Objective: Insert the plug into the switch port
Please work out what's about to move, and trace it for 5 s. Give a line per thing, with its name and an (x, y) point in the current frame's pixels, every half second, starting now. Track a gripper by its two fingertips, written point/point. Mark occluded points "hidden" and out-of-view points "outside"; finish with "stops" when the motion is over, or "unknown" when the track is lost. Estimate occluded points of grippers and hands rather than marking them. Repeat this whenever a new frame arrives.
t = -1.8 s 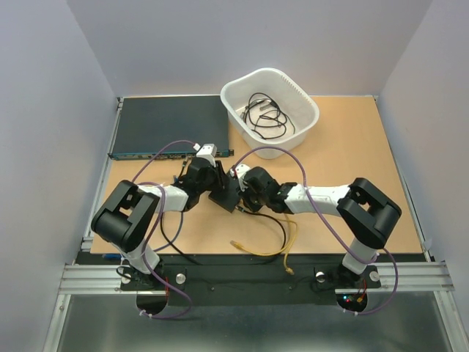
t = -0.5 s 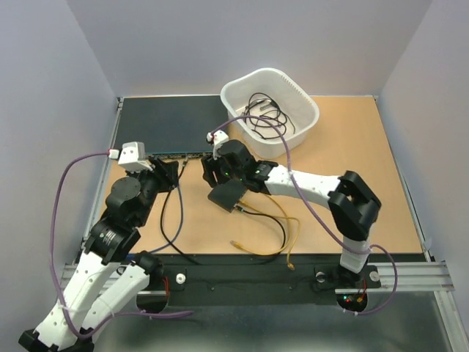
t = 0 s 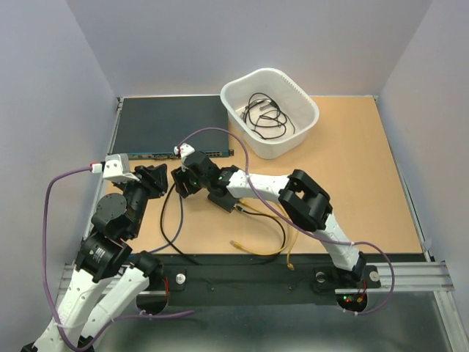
blue ethernet cable: (172, 240) (172, 240) (172, 240) (172, 240) (172, 240) (175, 240) (187, 235) (201, 227) (229, 214) (272, 203) (287, 217)
robot's left gripper: (155, 165)/(166, 163) (155, 165)/(166, 163) (155, 165)/(167, 163) (155, 165)/(167, 163) (155, 165)/(167, 164) (155, 166)/(167, 164) (155, 166)/(166, 164) (155, 166)/(166, 164) (155, 166)/(166, 164) (155, 166)/(167, 164) (170, 165)/(180, 164)
robot's right gripper: (178, 188)/(188, 181) (175, 189)/(186, 182) (174, 195)/(184, 187) (172, 198)/(182, 191) (171, 199)/(181, 192) (174, 192)/(176, 191) (187, 189)/(187, 189) (200, 164)/(200, 164) (224, 156)/(224, 156) (264, 150)/(264, 150) (289, 153)/(289, 153)

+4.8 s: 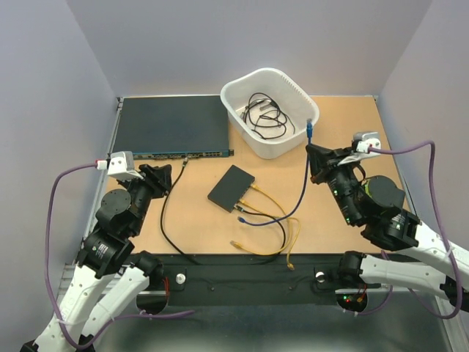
blue ethernet cable: (299, 202) (272, 237) (266, 246) (263, 250) (262, 254) (259, 256) (256, 251) stops
robot's left gripper: (160, 166)/(171, 164) (209, 167)/(217, 168) (228, 172)/(233, 176) (231, 172)/(236, 176) (232, 177)/(236, 182) (235, 180)/(238, 186) (236, 180)/(236, 181) (229, 181)/(230, 181) stops
robot's right gripper: (303, 145)/(303, 145) (263, 186)/(263, 186) (252, 192)/(252, 192) (248, 193)/(248, 193) (249, 200)/(249, 200) (243, 201)/(243, 201) (240, 201)/(245, 196) (234, 184)/(244, 177) (233, 188)/(241, 182) (229, 190)/(237, 184) (228, 189)/(234, 185)

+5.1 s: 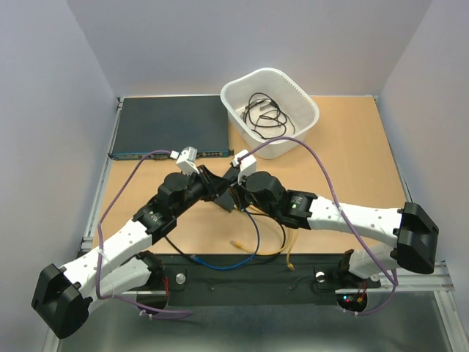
blue ethernet cable: (254, 254) (253, 254) (253, 258) (251, 260) (250, 261) (250, 258) (249, 250) (249, 252) (248, 251) (249, 250) (264, 246)
robot's left gripper: (229, 181)/(230, 181) (227, 180)/(229, 180) (221, 177)/(224, 181) (227, 184)/(229, 190) (230, 190)/(231, 192) (231, 191)/(231, 192) (219, 177)/(220, 177) (216, 178)/(217, 178) (216, 178)/(217, 178) (216, 177)/(217, 176) (219, 176)/(223, 175)
robot's right gripper: (228, 189)/(232, 186) (229, 190)/(229, 189) (230, 200)/(230, 200) (225, 207)/(226, 206) (223, 208)/(224, 207) (224, 205)/(224, 205) (237, 189)/(245, 181) (224, 194)/(232, 188) (214, 192)/(221, 186) (216, 191)/(217, 189) (227, 188)/(228, 187)

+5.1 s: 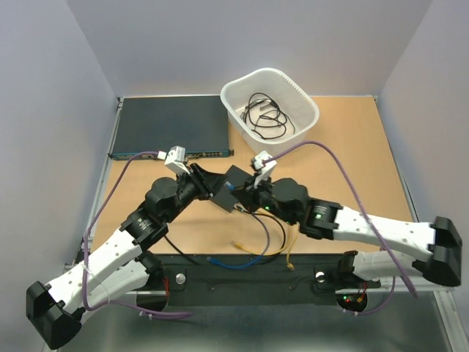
small black network switch: (231, 188) (231, 188) (231, 188) (231, 188) (231, 188) (230, 188) (229, 187) (229, 186) (231, 185) (235, 188) (244, 197)
blue ethernet cable: (267, 245) (304, 256) (306, 253) (304, 247) (301, 247) (300, 246) (297, 244) (296, 242) (297, 238) (301, 240) (309, 248)
yellow ethernet cable: (289, 235) (290, 236) (290, 236) (290, 239) (290, 239) (290, 239) (289, 239) (289, 238) (290, 237) (293, 239) (300, 246)
yellow ethernet cable: (292, 218) (294, 216) (294, 216) (293, 216) (293, 216) (292, 216) (290, 216) (290, 215) (292, 213) (297, 215) (308, 222)
robot's left gripper: (220, 175)/(226, 174) (215, 173)/(222, 172) (211, 161)/(217, 159) (217, 170)/(223, 168) (214, 174)/(228, 170) (216, 180)/(229, 175) (220, 178)/(233, 175) (223, 174)/(236, 172) (227, 173)/(239, 173) (230, 174)/(242, 175) (239, 186)/(251, 188)
robot's right gripper: (233, 188)/(234, 187) (275, 188)/(276, 188) (268, 193)/(269, 193) (256, 200)/(257, 199) (252, 199)/(253, 199) (251, 200)/(252, 199) (248, 199)/(249, 199) (246, 199)/(247, 198) (248, 197)/(249, 197) (250, 197)/(251, 197) (260, 209)/(261, 209)

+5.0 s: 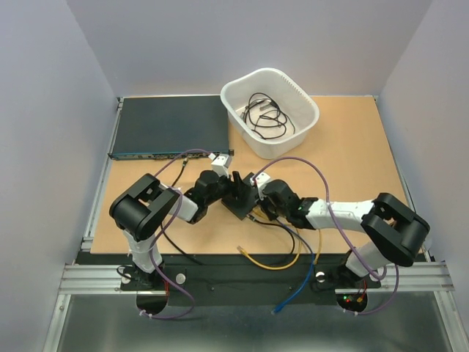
small black network switch: (244, 197) (242, 198) (240, 193) (236, 190) (231, 188) (224, 186) (214, 192) (209, 197) stops
blue ethernet cable: (309, 248) (313, 248) (311, 240) (311, 229) (307, 216) (302, 209) (297, 212) (297, 210) (299, 206) stops
yellow ethernet cable: (300, 246) (300, 247) (298, 239) (299, 225) (300, 207) (294, 198) (286, 197) stops
yellow ethernet cable: (308, 222) (307, 222) (304, 215) (302, 208) (299, 200) (292, 195) (279, 190) (273, 186) stops
robot's left gripper: (239, 186)/(251, 188) (237, 187)/(249, 189) (237, 183)/(248, 185) (232, 181)/(244, 182) (219, 188)/(231, 188) (213, 188)/(225, 187) (201, 194)/(219, 190) (193, 202)/(212, 199) (194, 190)/(212, 187) (171, 173)/(190, 164) (142, 175)/(160, 165)
robot's right gripper: (260, 209)/(261, 209) (257, 208)/(258, 207) (256, 204)/(257, 203) (253, 198)/(254, 197) (245, 191)/(246, 189) (240, 185)/(240, 184) (229, 190)/(229, 188) (218, 195)/(224, 186) (211, 186)/(219, 175) (213, 183)/(221, 170) (214, 189)/(221, 176)

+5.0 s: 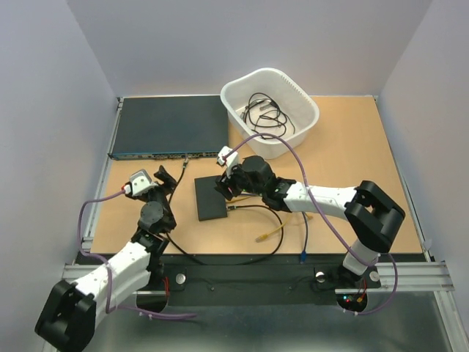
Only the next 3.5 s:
robot's left gripper: (142, 175)/(160, 165) (138, 191)/(159, 186) (140, 170)/(162, 165) (140, 170)/(163, 164) (144, 168)/(167, 164) stops
robot's right gripper: (214, 189)/(221, 176) (214, 190)/(221, 178) (215, 189)/(223, 179) (289, 145)/(307, 143) (333, 166)/(355, 175) (329, 168)/(350, 175) (320, 163)/(342, 167) (320, 167)/(343, 170)

